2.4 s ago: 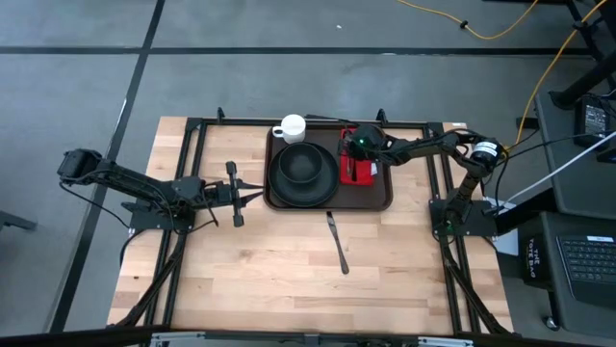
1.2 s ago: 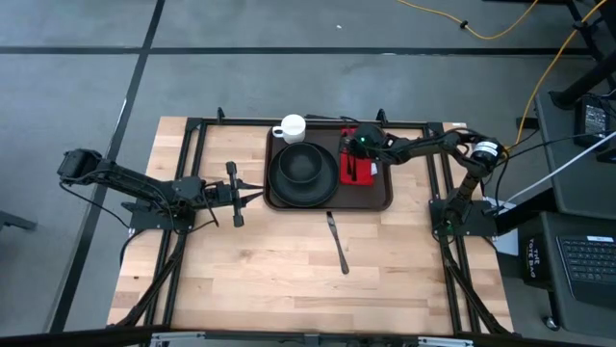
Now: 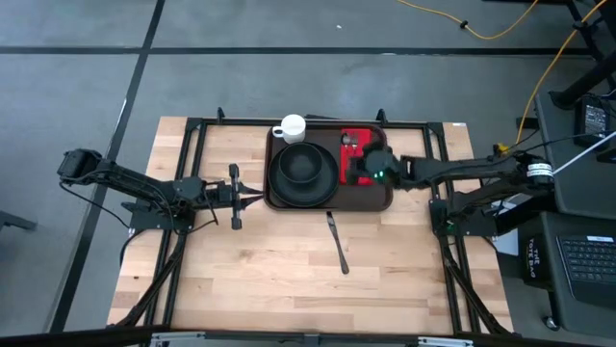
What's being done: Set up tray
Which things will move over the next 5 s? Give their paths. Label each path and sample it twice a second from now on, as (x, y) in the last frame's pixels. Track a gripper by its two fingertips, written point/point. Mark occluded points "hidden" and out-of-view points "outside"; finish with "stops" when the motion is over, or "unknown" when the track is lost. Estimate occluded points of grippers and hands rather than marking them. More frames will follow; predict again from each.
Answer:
robot's left gripper: (266, 193)/(266, 195) (267, 197)/(267, 197) (265, 188)/(265, 188) (272, 194)/(272, 194) (289, 208)/(289, 208) (308, 216)/(308, 216) stops
robot's right gripper: (350, 158)/(350, 158) (342, 179)/(342, 178) (337, 190)/(338, 188) (341, 209)/(341, 208) (348, 233)/(349, 233) (349, 256)/(349, 256) (343, 269)/(343, 269) (345, 274)/(345, 274) (347, 273)/(347, 273) (347, 273)/(347, 273) (354, 274)/(354, 274)

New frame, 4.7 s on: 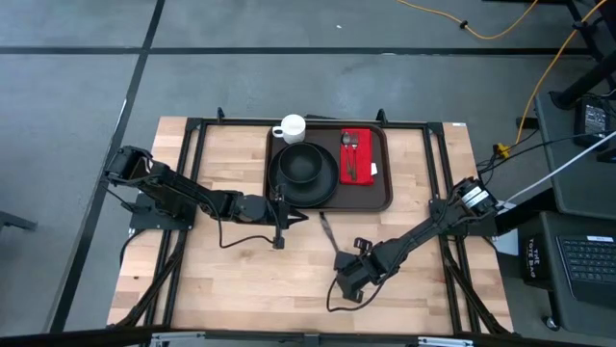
metal table knife: (333, 241) (330, 244) (329, 248) stops
robot's left gripper: (308, 218)/(308, 218) (308, 218)/(308, 218) (308, 219)/(308, 222) (307, 228)/(306, 235) (311, 236)/(309, 246) stops

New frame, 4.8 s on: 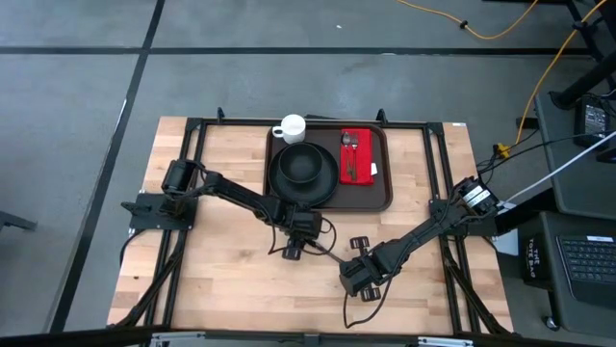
metal table knife: (326, 252) (326, 252) (326, 252) (328, 251) (329, 250) (330, 250) (328, 248) (328, 243) stops
robot's right gripper: (358, 269)/(357, 269) (357, 270)/(357, 269) (357, 269)/(357, 269) (354, 272)/(354, 270) (352, 263)/(352, 262) (353, 262)/(353, 260) (348, 260)/(348, 259) (339, 258)/(341, 252) (335, 253)/(338, 242) (334, 248)/(337, 237) (332, 247)/(336, 237)

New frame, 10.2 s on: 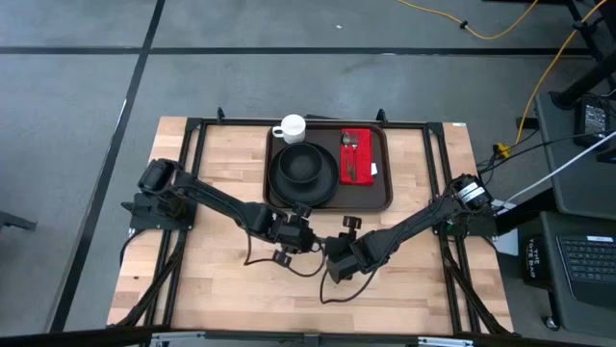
metal table knife: (329, 241) (335, 241) (353, 227) (354, 214) (351, 196) (353, 173) (356, 154) (372, 147) (369, 142) (365, 147) (363, 152)
robot's left gripper: (309, 231)/(305, 240) (294, 223)/(293, 227) (281, 217)/(281, 220) (283, 211)/(283, 213) (285, 196)/(285, 196) stops
robot's right gripper: (335, 245)/(336, 242) (339, 242)/(340, 239) (348, 230)/(349, 227) (352, 219)/(353, 217) (349, 198)/(351, 195) (348, 174)/(350, 173) (355, 156)/(357, 155) (369, 149)/(371, 149) (366, 142)/(369, 142) (363, 151)/(366, 151) (363, 153)/(366, 153)

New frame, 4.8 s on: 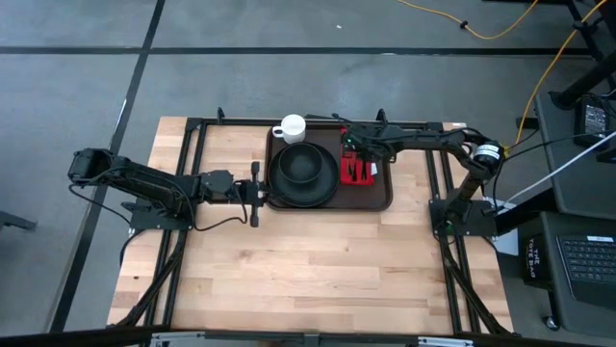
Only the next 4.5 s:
robot's right gripper: (363, 154)/(365, 155) (363, 153)/(366, 153) (362, 155)/(364, 155) (362, 158)/(364, 158) (360, 159)/(363, 159) (360, 159)/(364, 159) (360, 158)/(363, 159) (361, 155)/(365, 155) (374, 138)/(376, 138) (374, 139)/(374, 139)

